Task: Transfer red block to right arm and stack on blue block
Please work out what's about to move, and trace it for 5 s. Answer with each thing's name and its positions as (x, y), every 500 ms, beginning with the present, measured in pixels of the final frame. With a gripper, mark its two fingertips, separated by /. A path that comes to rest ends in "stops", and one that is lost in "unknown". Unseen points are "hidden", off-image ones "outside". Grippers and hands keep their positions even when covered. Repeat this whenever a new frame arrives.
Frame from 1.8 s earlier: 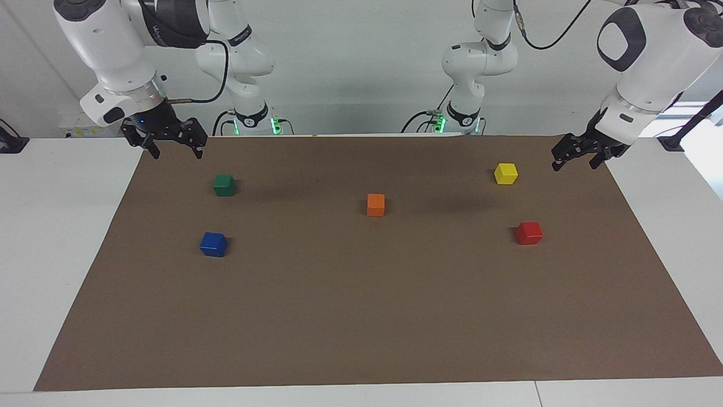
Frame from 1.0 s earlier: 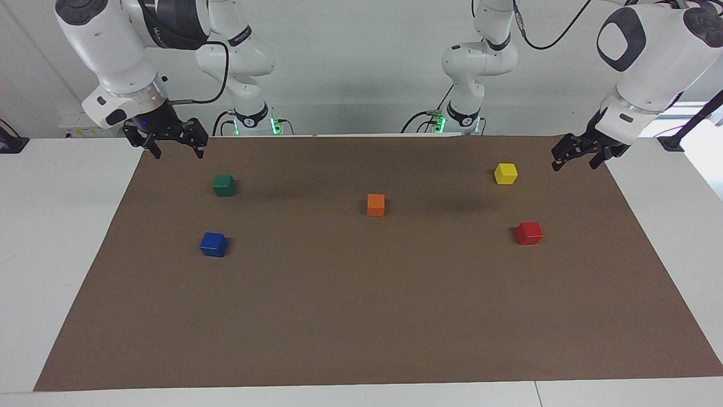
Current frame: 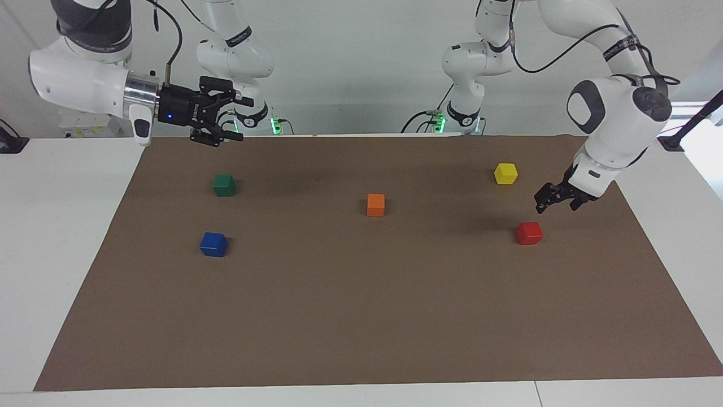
red block: (529, 233) (529, 233) (529, 233) (529, 233) (528, 231) (526, 223) (502, 181) (469, 154) (427, 159) (388, 154) (361, 152)
robot's left gripper: (541, 210)/(572, 207) (525, 220)/(554, 218) (517, 225)/(546, 224) (514, 231)/(543, 230) (518, 234)/(535, 234) (514, 224)/(527, 220) (494, 187)/(500, 175) (465, 161)/(465, 145) (424, 170)/(420, 153) (390, 170)/(382, 153) (360, 164)/(352, 147)
robot's right gripper: (243, 137)/(254, 105) (287, 133)/(271, 99) (322, 149)/(298, 126) (345, 154)/(321, 134) (350, 166)/(327, 148) (356, 168)/(333, 152) (359, 167)/(337, 152) (363, 172)/(343, 155) (366, 170)/(346, 154) stops

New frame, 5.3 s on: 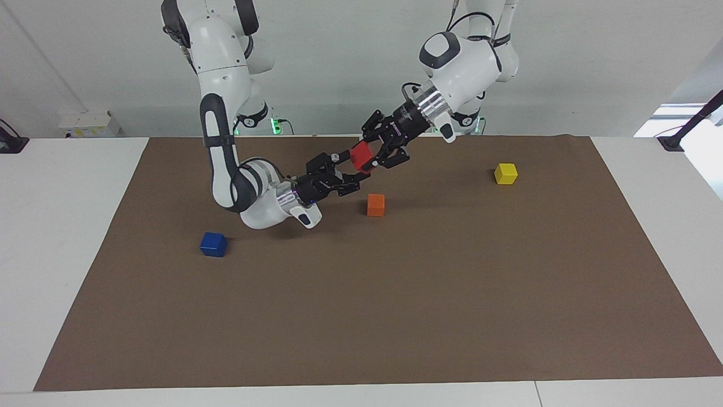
red block: (361, 156) (357, 161) (357, 163) (361, 167) (363, 174) (326, 181) (258, 186) (223, 205) (212, 229) (203, 236) (203, 234)
robot's left gripper: (363, 169)/(354, 152) (356, 174)/(347, 158) (357, 176)/(347, 160) (365, 180)/(347, 154) (393, 188)/(375, 160) (459, 194)/(440, 166) (488, 198)/(473, 174) (506, 196)/(511, 176) (525, 188)/(548, 173) (539, 178)/(571, 168) (525, 177)/(556, 169)
robot's right gripper: (369, 171)/(351, 154) (371, 172)/(354, 156) (371, 171)/(360, 160) (375, 175)/(365, 163) (377, 183)/(368, 171) (340, 196)/(340, 184) (258, 197)/(270, 190) (212, 212)/(234, 213) (199, 242)/(222, 242) (196, 243)/(216, 244) (194, 241)/(214, 242)

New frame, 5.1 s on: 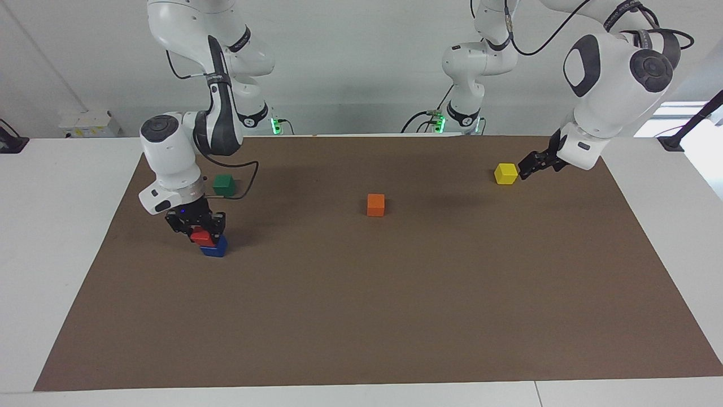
robot's left gripper: (524, 176)/(555, 168) (525, 168)/(556, 160) (534, 170)/(565, 162) (531, 162)/(565, 156) stops
robot's right gripper: (194, 240)/(215, 242) (196, 240)/(216, 241) (197, 240)/(217, 241) (197, 240)/(217, 241) (197, 241)/(217, 242) (197, 242)/(217, 243) (197, 243)/(217, 244) (191, 239)/(224, 241) (183, 223)/(217, 226) (177, 187)/(214, 189) (167, 146)/(206, 148)

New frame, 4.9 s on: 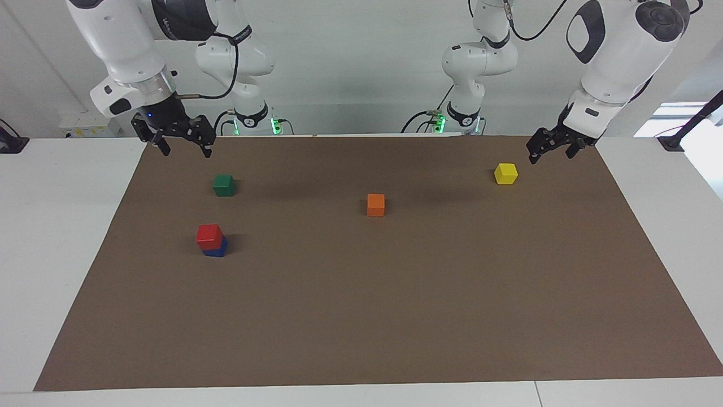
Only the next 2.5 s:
robot's right gripper: (169, 153)/(207, 155) (166, 146)/(204, 148) (160, 151)/(199, 154) (157, 153)/(197, 155) (152, 155)/(191, 159) (151, 156)/(191, 158)

